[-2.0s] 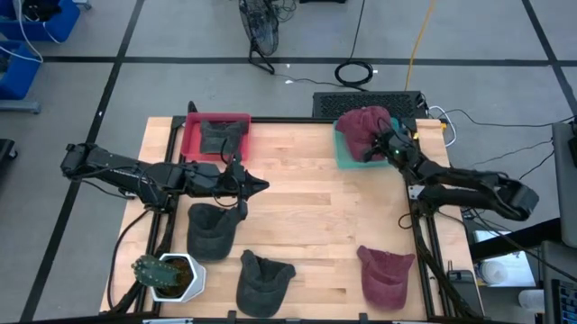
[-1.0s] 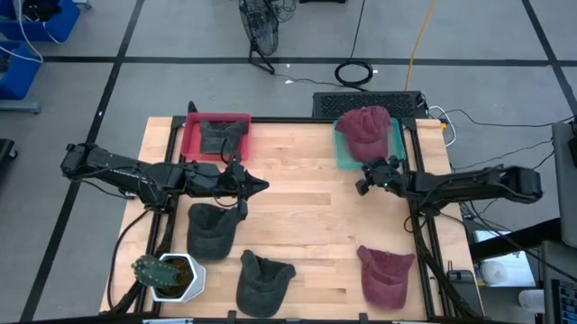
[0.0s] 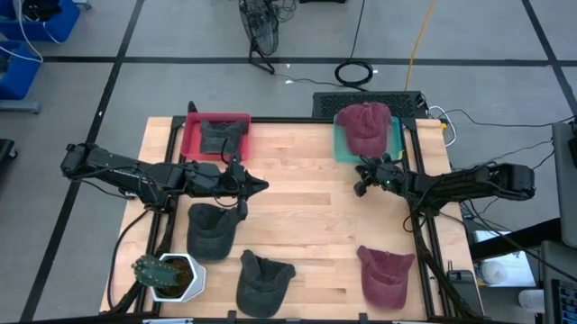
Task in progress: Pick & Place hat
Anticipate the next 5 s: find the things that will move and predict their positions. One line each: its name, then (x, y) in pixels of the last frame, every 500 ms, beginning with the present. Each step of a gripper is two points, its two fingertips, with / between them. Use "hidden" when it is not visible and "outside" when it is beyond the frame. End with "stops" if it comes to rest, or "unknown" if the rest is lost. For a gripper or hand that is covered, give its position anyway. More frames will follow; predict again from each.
black cap: (263, 284) (263, 284) (263, 284) (263, 284) (263, 284) (263, 284) (263, 284) (263, 266) (263, 241) (263, 216) (241, 173)
robot's left gripper: (270, 184)/(270, 185) (269, 185)/(270, 186) (270, 218)/(270, 219) (278, 236)/(274, 246) (275, 254)/(271, 270) (261, 279)/(255, 295) (259, 275)/(252, 291) (262, 274)/(255, 289) (263, 274)/(263, 274) (263, 231)/(263, 232) (236, 177)/(236, 177)
robot's right gripper: (354, 167)/(354, 166) (343, 180)/(343, 179) (342, 181)/(343, 180) (341, 176)/(341, 175) (349, 154)/(350, 153) (349, 153)/(350, 152) (345, 159)/(345, 158) (342, 168)/(342, 167) stops

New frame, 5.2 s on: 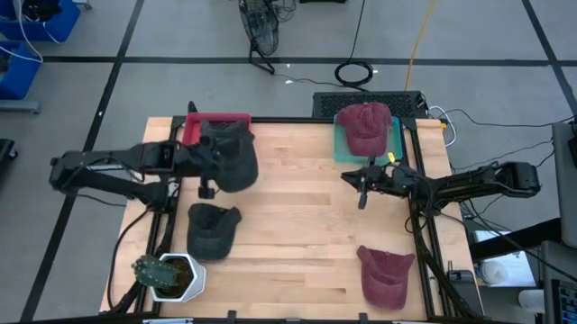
black cap: (232, 157) (216, 136) stops
robot's left gripper: (229, 167)/(229, 168) (214, 143)/(214, 144) (217, 139)/(217, 140) (216, 131)/(217, 136) (236, 160)/(237, 173) (230, 164)/(229, 176) (222, 151)/(222, 162) (218, 147)/(220, 156) (217, 149)/(218, 153) (217, 143)/(217, 144) (210, 133)/(211, 134)

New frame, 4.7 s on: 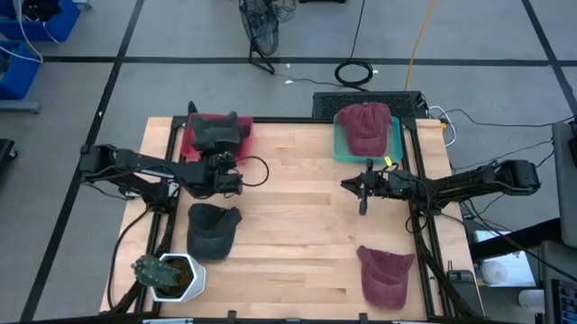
black cap: (215, 133) (219, 136) (221, 140) (223, 139) stops
robot's left gripper: (215, 139)/(215, 140) (215, 141)/(215, 142) (211, 148)/(212, 149) (206, 142)/(207, 144) (208, 144)/(211, 149) (221, 151)/(230, 161) (218, 139)/(228, 149) (216, 144)/(223, 148) (210, 141)/(213, 143) (214, 142)/(215, 143) (216, 143)/(217, 144)

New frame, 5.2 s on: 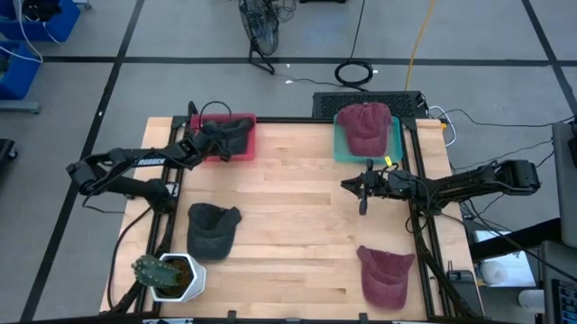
black cap: (212, 231) (212, 231) (212, 231) (212, 231) (212, 231) (212, 231) (212, 231) (212, 229) (213, 219) (214, 187) (215, 155)
robot's left gripper: (216, 144)/(217, 145) (220, 145)/(221, 146) (221, 140)/(222, 141) (243, 183)/(243, 184) (242, 206)/(242, 207) (239, 223)/(239, 225) (218, 229)/(223, 242) (205, 223)/(211, 238) (209, 224)/(211, 230) (210, 209)/(210, 210) (213, 162)/(213, 162)

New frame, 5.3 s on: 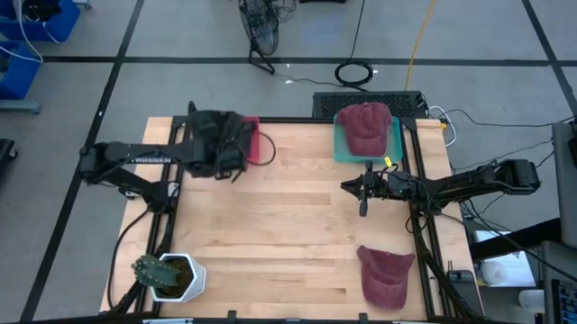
black cap: (215, 136) (218, 139) (221, 142) (224, 144) (224, 144) (224, 144) (224, 144) (225, 143) stops
robot's left gripper: (219, 143)/(220, 145) (222, 140)/(223, 142) (232, 137)/(232, 140) (239, 174)/(240, 177) (237, 182)/(239, 193) (225, 168)/(228, 184) (219, 161)/(226, 174) (216, 159)/(220, 165) (227, 157)/(228, 157) (223, 153)/(223, 154) (222, 151)/(226, 156)

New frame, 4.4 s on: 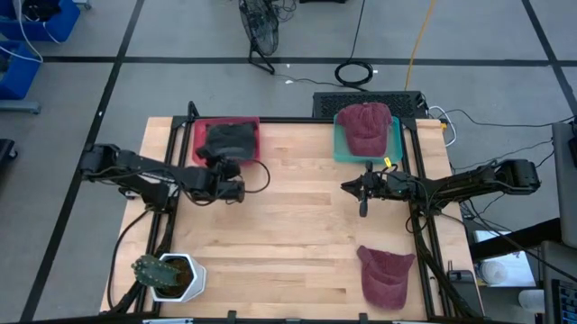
black cap: (229, 142) (229, 142) (229, 142) (226, 140) (223, 138) stops
robot's left gripper: (224, 153)/(225, 155) (221, 151)/(224, 155) (224, 155)/(228, 163) (235, 153)/(241, 161) (233, 152)/(240, 157) (221, 141)/(228, 146) (232, 144)/(238, 150) (206, 146)/(213, 150) (210, 136)/(217, 140) (209, 135)/(217, 140) (202, 141)/(210, 146)

